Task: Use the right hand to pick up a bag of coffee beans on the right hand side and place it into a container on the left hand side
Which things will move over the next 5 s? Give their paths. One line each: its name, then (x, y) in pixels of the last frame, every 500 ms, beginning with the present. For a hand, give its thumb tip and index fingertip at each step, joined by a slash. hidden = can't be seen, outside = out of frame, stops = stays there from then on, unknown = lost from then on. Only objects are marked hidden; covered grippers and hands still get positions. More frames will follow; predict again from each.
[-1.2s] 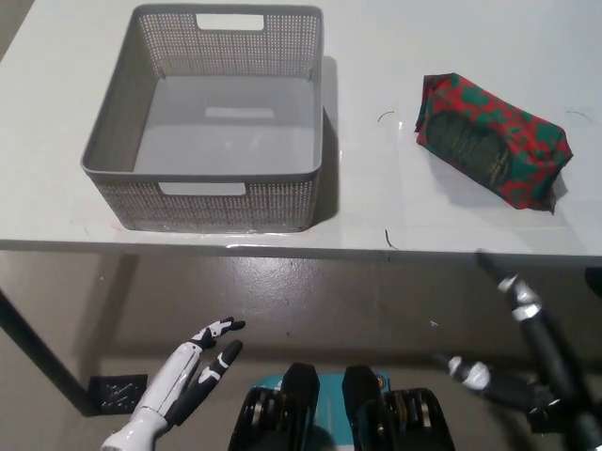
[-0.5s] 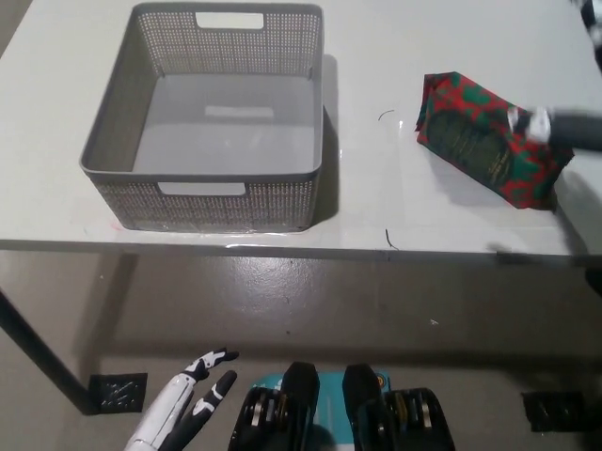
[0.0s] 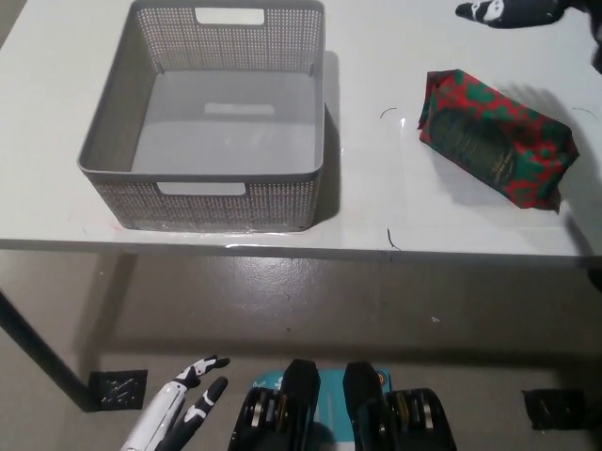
red and green coffee bag: (495, 140) (495, 140) (495, 140) (493, 141) (489, 143) (493, 138) (501, 128) (488, 78) (402, 1) (269, 6) (220, 41)
left robot hand: (224, 380)/(217, 358) (219, 375)/(212, 350) (219, 371)/(212, 345) (221, 362)/(214, 336) (223, 355)/(216, 327) (225, 345)/(219, 317) (225, 338)/(219, 310) (225, 339)/(219, 310) (232, 345)/(225, 316) (246, 355)/(237, 325) (256, 352)/(245, 320)
right robot hand: (457, 10)/(513, 0) (469, 68)/(510, 14) (478, 106)/(514, 58) (470, 119)/(504, 78) (467, 139)/(494, 107) (479, 124)/(502, 95) (496, 107)/(515, 70) (503, 91)/(517, 56) outside outside (225, 0)/(250, 0)

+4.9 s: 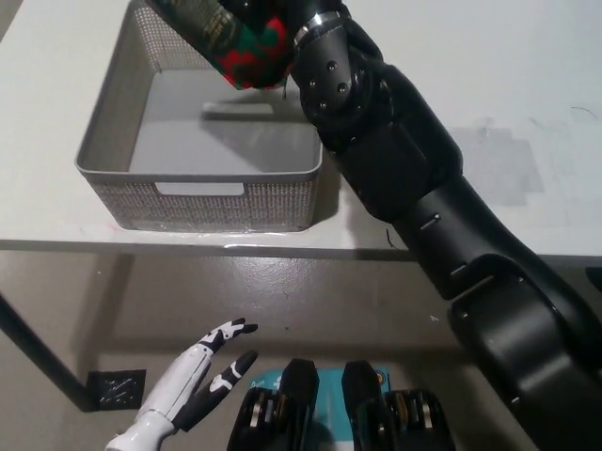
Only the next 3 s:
red and green coffee bag: (222, 21) (212, 142) stops
left robot hand: (255, 353)/(245, 321) (261, 347)/(251, 313) (265, 340)/(255, 306) (265, 338)/(254, 305) (262, 341)/(252, 309) (259, 350)/(250, 319) (254, 348)/(246, 317)
right robot hand: (226, 0)/(249, 0) (224, 0)/(254, 0) outside (469, 58)/(542, 25) (476, 291)/(542, 176) (421, 385)/(458, 302) (403, 397)/(432, 322)

